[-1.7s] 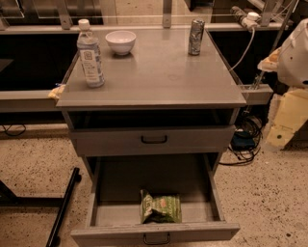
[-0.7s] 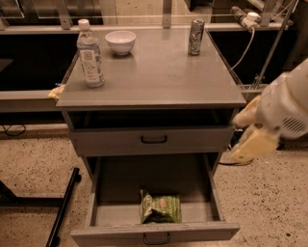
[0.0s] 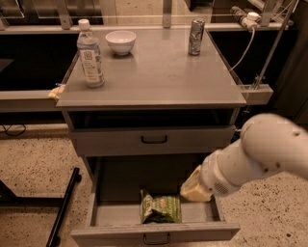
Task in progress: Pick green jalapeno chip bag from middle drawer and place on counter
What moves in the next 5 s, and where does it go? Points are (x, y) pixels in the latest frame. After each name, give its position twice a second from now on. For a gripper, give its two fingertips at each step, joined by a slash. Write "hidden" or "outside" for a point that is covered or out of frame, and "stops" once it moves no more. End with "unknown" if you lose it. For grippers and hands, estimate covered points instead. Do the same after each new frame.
robot gripper: (181, 189)/(181, 193) (180, 188)/(180, 193) (175, 191)/(174, 196) (167, 195)/(167, 200) (164, 199)/(164, 204) (162, 201)/(162, 206) (162, 199)/(162, 204) (160, 195)/(160, 207) (159, 186)/(155, 216) (157, 188)/(154, 216) (154, 192)/(152, 215)

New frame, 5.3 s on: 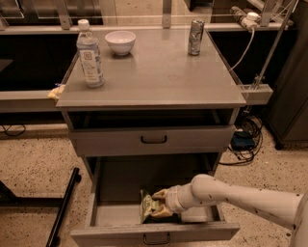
green jalapeno chip bag: (160, 208) (161, 208) (162, 208) (165, 210) (171, 202) (173, 199) (172, 195) (165, 163) (164, 115) (164, 98) (164, 80)
robot gripper: (153, 196)/(151, 215) (153, 199)/(152, 210) (156, 198)/(155, 208) (156, 199)/(155, 209) (158, 191)/(157, 202) (160, 188)/(159, 199) (159, 184)/(157, 195) (149, 148)/(147, 161) (142, 96)/(140, 112) (144, 80)/(142, 94) (147, 63)/(144, 75)

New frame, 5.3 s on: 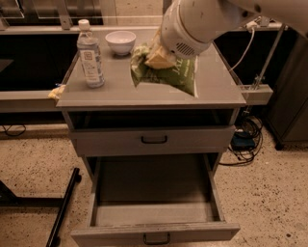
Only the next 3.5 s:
green jalapeno chip bag: (165, 68) (161, 60) (157, 60) (155, 63) (155, 66) (155, 66) (154, 74) (154, 82)
robot gripper: (148, 52)/(145, 63) (149, 44)/(146, 54) (149, 43)/(146, 53) (148, 47)/(145, 56) (149, 49)/(146, 58) (148, 49)/(145, 58) (153, 41)/(144, 68) (158, 33)/(143, 78)

